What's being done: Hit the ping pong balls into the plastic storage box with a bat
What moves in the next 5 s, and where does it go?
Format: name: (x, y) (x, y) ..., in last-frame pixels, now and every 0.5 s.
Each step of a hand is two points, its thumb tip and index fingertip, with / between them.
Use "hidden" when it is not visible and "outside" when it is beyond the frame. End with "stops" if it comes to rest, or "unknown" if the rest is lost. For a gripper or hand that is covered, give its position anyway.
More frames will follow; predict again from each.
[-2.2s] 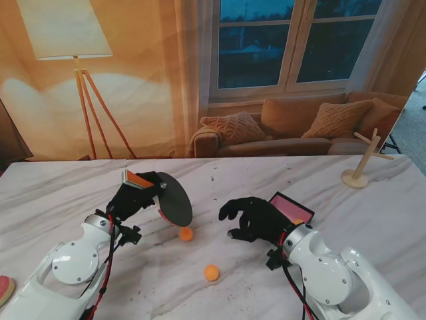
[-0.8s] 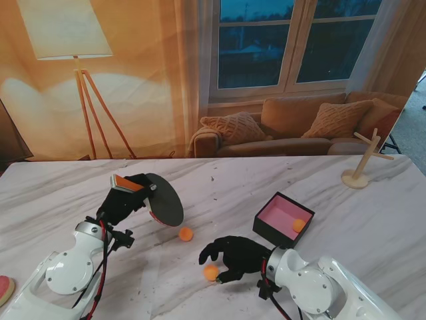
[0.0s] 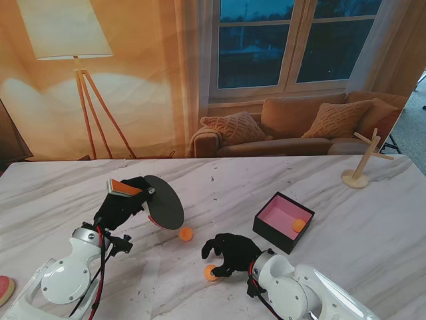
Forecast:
black table tennis bat with orange handle: (154, 199) (151, 201) (149, 203) (149, 203) (151, 199) (154, 196) (163, 194) (179, 193) (197, 199) (211, 205) (217, 205)
orange ping pong ball: (211, 273) (211, 273) (212, 274) (214, 272) (215, 266) (215, 252) (220, 229) (233, 201) (247, 184) (258, 170) (260, 170)
left robot hand: (152, 191)/(145, 180) (148, 193)/(142, 182) (147, 196)/(139, 185) (147, 195)/(140, 184) (148, 192)/(141, 180) (152, 187)/(146, 176) (160, 184)/(154, 174) (174, 181)/(168, 172) (191, 185)/(186, 177) (206, 191)/(201, 183) (211, 191)/(206, 183)
right robot hand: (212, 273)/(204, 257) (214, 275)/(204, 263) (215, 280)/(204, 270) (215, 280)/(206, 270) (215, 274)/(207, 264) (215, 259)/(207, 249) (220, 236)/(211, 225) (231, 209)/(224, 197) (244, 192)/(238, 178) (254, 178)/(250, 164) (255, 178)/(252, 164)

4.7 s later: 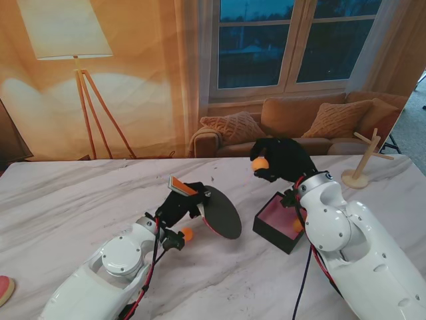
black table tennis bat with orange handle: (214, 207) (220, 202) (225, 199) (222, 198) (200, 197) (173, 195) (149, 191) (134, 190) (134, 189) (136, 190) (141, 187)
orange ping pong ball: (260, 165) (260, 173) (260, 201) (281, 223) (278, 217) hidden hidden (279, 219) stops
left robot hand: (208, 194)/(204, 185) (213, 189)/(208, 180) (218, 185)/(213, 177) (215, 185)/(211, 175) (195, 185)/(190, 175) (171, 184)/(164, 174) (147, 182)/(140, 171) (132, 182)/(125, 172) (132, 182)/(125, 172) (134, 182)/(128, 171) (139, 178)/(132, 168)
right robot hand: (256, 173)/(252, 159) (255, 182)/(251, 168) (254, 187)/(250, 174) (253, 187)/(249, 172) (243, 192)/(239, 177) (230, 200)/(226, 187) (216, 210)/(213, 199) (202, 223)/(198, 213) (193, 241)/(183, 227) (190, 242)/(182, 223) (188, 236)/(181, 220)

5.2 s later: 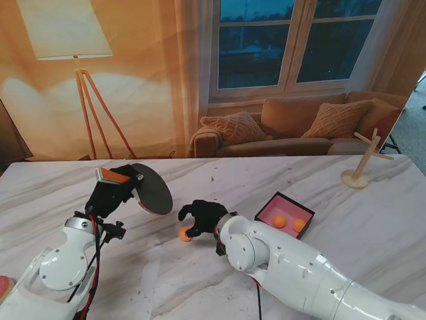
black table tennis bat with orange handle: (143, 186) (142, 186) (142, 186) (141, 186) (144, 186) (150, 183) (157, 181) (179, 184) (194, 189) (205, 194) (214, 199)
orange ping pong ball: (186, 234) (186, 234) (187, 234) (190, 232) (193, 225) (209, 208) (226, 192) (251, 171) (271, 152) (272, 148) (268, 148)
left robot hand: (140, 177)/(134, 167) (140, 177)/(133, 167) (139, 177)/(132, 167) (139, 178)/(132, 167) (140, 177)/(133, 167) (146, 174)/(140, 164) (152, 171)/(146, 161) (174, 172)/(168, 164) (188, 177)/(183, 169) (197, 179)/(192, 172) (205, 183)/(200, 177)
right robot hand: (187, 233)/(180, 219) (188, 237)/(180, 225) (189, 240)/(181, 230) (191, 240)/(183, 232) (193, 233)/(186, 224) (209, 217)/(203, 207) (224, 201)/(220, 191) (247, 181)/(244, 168) (266, 162)/(264, 149) (266, 158)/(264, 144) (261, 159)/(259, 143)

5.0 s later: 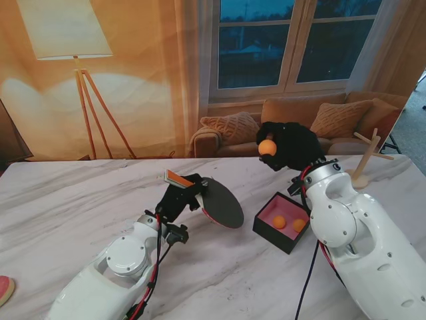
black table tennis bat with orange handle: (214, 199) (220, 200) (226, 198) (231, 193) (229, 194) (216, 192) (196, 191) (180, 191) (168, 193) (161, 199) (156, 207)
orange ping pong ball: (279, 222) (279, 222) (279, 222) (278, 222) (272, 223) (266, 223) (268, 219) stops
orange ping pong ball: (268, 148) (265, 151) (262, 159) (263, 171) (273, 207) (275, 218) (282, 221) (281, 214) stops
left robot hand: (205, 183)/(200, 177) (211, 184)/(207, 177) (217, 181)/(213, 175) (223, 177)/(219, 170) (222, 178)/(218, 171) (210, 177)/(205, 170) (192, 177)/(188, 169) (177, 180)/(172, 171) (165, 182)/(159, 173) (159, 189)/(154, 180) (153, 197)/(150, 189)
right robot hand: (261, 159)/(259, 143) (258, 162)/(256, 147) (255, 168)/(253, 155) (254, 173)/(253, 161) (255, 172)/(256, 161) (256, 174)/(257, 161) (256, 179)/(254, 157) (264, 184)/(262, 159) (271, 190)/(269, 165) (275, 196)/(274, 172) (275, 198)/(274, 175)

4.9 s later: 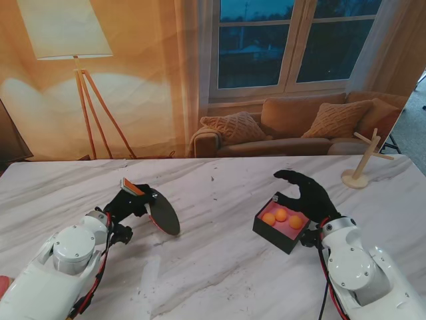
black table tennis bat with orange handle: (156, 207) (153, 210) (150, 212) (145, 211) (141, 211) (140, 213) (138, 215) (138, 215) (138, 215) (138, 217) (137, 220)
left robot hand: (154, 195)/(150, 187) (148, 205)/(153, 198) (144, 207)/(150, 189) (138, 205)/(134, 194) (133, 205)/(122, 199) (130, 209)/(118, 207) (124, 213)/(111, 213) (118, 216)/(110, 214) (112, 218)/(109, 215) (113, 218)/(111, 217) (116, 216)/(115, 218)
right robot hand: (275, 198)/(274, 175) (274, 199)/(272, 177) (272, 201)/(271, 178) (270, 202)/(270, 179) (269, 203)/(268, 180) stops

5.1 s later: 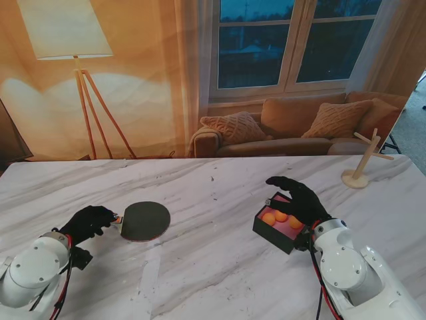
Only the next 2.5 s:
left robot hand: (116, 216)/(115, 219) (146, 197)/(147, 186) (180, 191)/(181, 169) (191, 202)/(194, 174) (186, 204)/(188, 176) (184, 203)/(186, 175)

